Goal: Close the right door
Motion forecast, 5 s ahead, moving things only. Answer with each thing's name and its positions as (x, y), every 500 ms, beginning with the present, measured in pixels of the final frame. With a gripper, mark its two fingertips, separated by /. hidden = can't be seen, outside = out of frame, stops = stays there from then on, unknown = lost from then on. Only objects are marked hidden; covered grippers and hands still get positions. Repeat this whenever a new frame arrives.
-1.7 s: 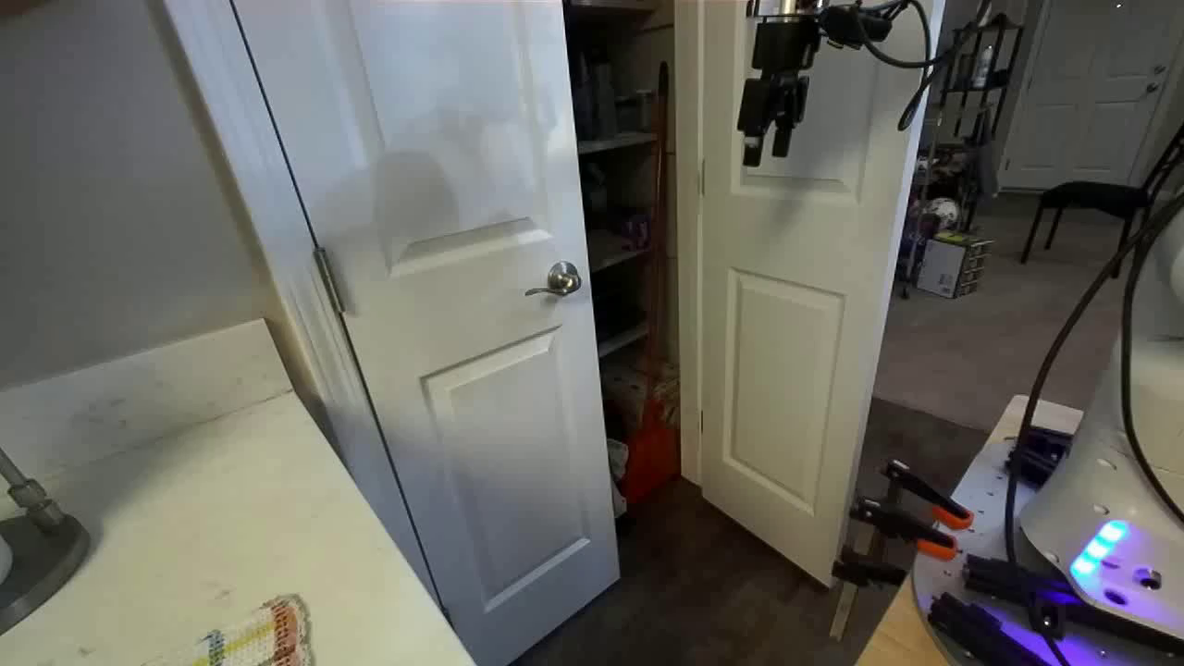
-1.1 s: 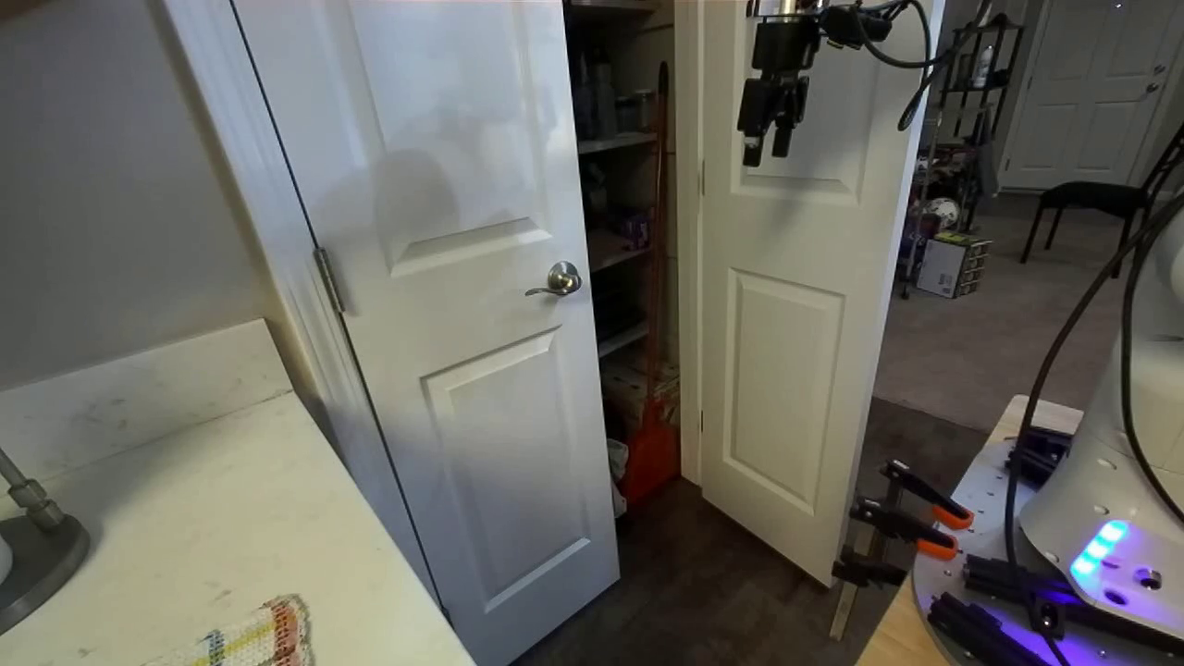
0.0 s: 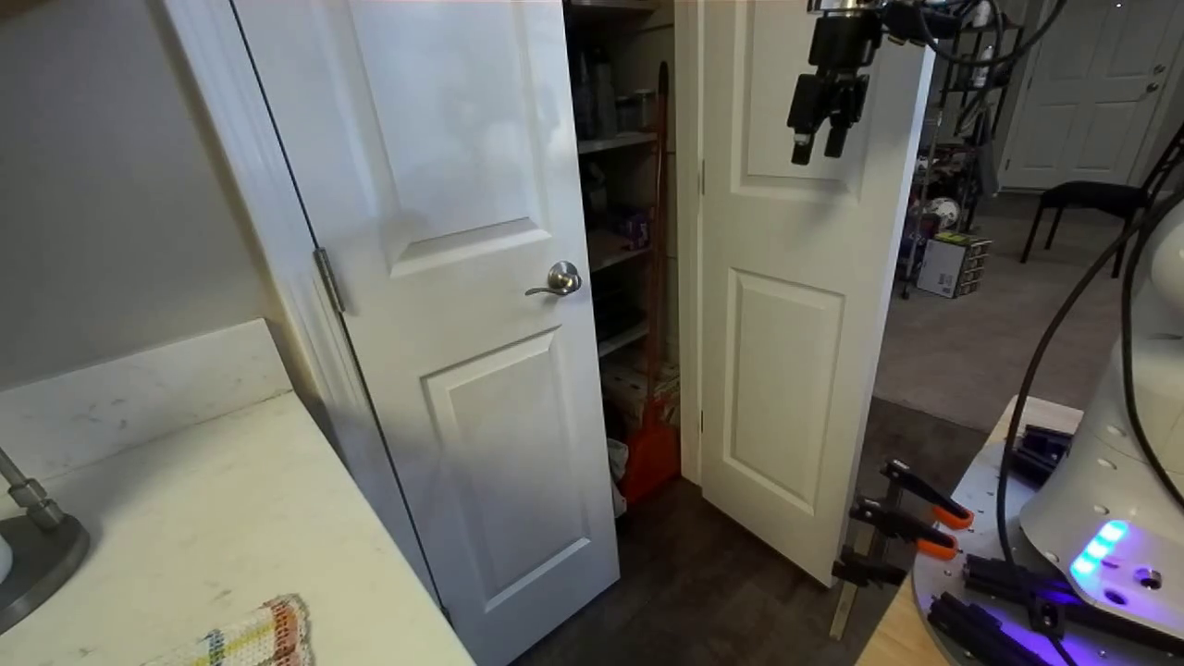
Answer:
white panelled door: (807, 259) (807, 259) (807, 259) (807, 259) (807, 259) (807, 259) (807, 259) (806, 259) (803, 260) (798, 261) (778, 266)
gripper: (833, 158)/(802, 165) (911, 124)/(865, 124) (976, 87)/(915, 86) (1030, 48)/(958, 43) (1052, 30)/(976, 30) (1052, 30)/(976, 30) outside outside outside outside outside

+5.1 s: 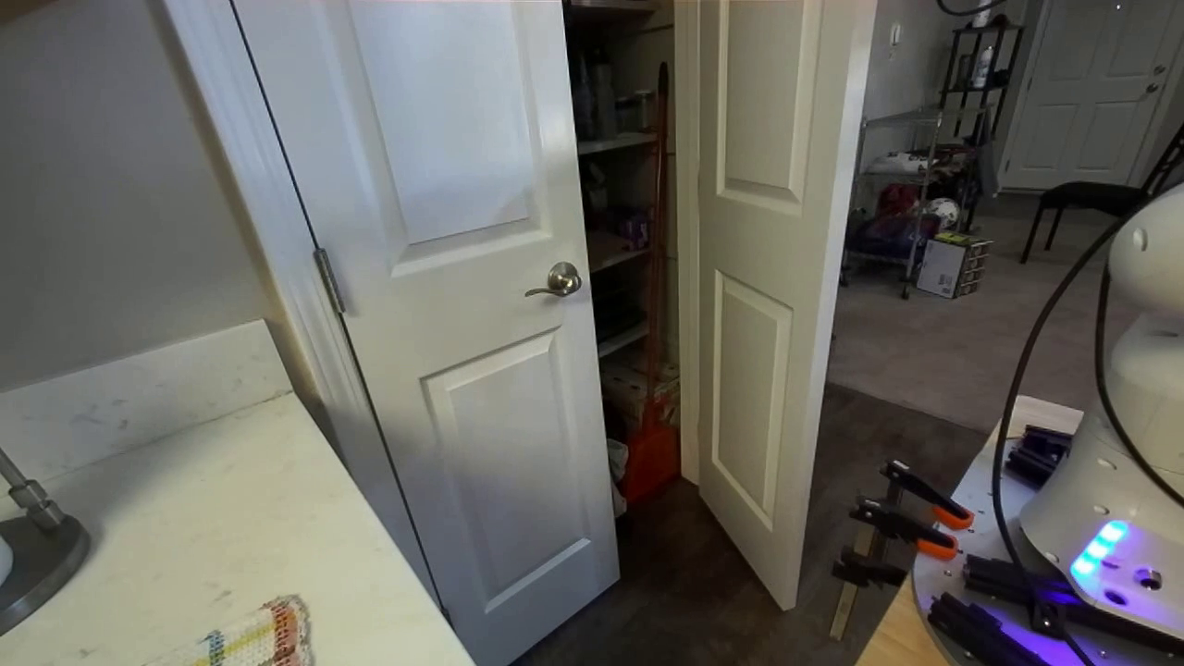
white panelled door: (775, 266) (761, 268) (747, 270) (734, 272) (724, 274) (711, 276) (688, 276) (686, 276) (686, 276) (677, 272) (665, 268)
gripper: outside outside outside (808, 4)/outside (772, 6)/outside (733, 16)/(695, 4) (677, 14)/(642, 3) (678, 14)/(642, 3) (705, 6)/(667, 1) outside outside

